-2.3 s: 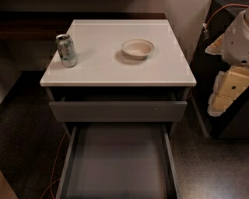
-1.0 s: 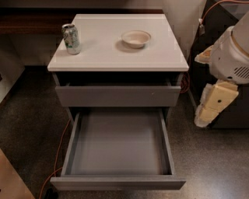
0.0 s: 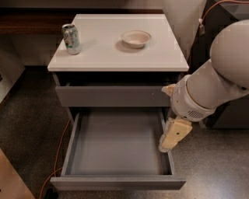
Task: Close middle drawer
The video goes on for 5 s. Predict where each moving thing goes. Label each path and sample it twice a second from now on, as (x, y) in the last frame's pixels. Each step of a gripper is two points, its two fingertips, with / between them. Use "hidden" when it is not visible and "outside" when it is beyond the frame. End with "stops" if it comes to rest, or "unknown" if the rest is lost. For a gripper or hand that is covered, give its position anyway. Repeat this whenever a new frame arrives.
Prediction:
robot gripper: (162, 90)/(163, 150) (150, 103)/(154, 164) (139, 117)/(145, 178) (134, 128)/(141, 189) (129, 139)/(137, 197) (128, 146)/(135, 197) (127, 158)/(134, 197) (132, 169)/(137, 195) (136, 175)/(139, 194) (138, 178)/(140, 193) (139, 180)/(140, 193)

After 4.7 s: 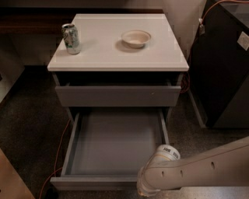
gray drawer: (118, 147) (118, 147) (118, 146) (119, 144) (118, 140) (118, 136) (118, 132) (118, 130) (118, 127) (118, 124) (118, 121)
robot gripper: (139, 179)/(140, 193) (139, 181)/(140, 193) (138, 182)/(139, 192) (137, 179)/(138, 188) (135, 172)/(136, 181) (134, 165)/(135, 174) (133, 161)/(134, 169) (133, 157)/(133, 165) (132, 153)/(133, 161) (131, 149)/(132, 156) (130, 143)/(131, 150)

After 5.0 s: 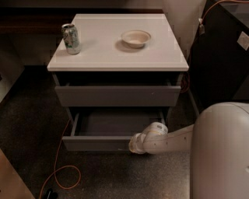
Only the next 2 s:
gray drawer: (118, 121) (118, 117) (118, 114) (118, 111) (118, 107)
robot gripper: (130, 143)/(131, 150) (130, 138)/(131, 144) (129, 133)/(130, 139) (129, 128)/(130, 134) (129, 121)/(130, 126)

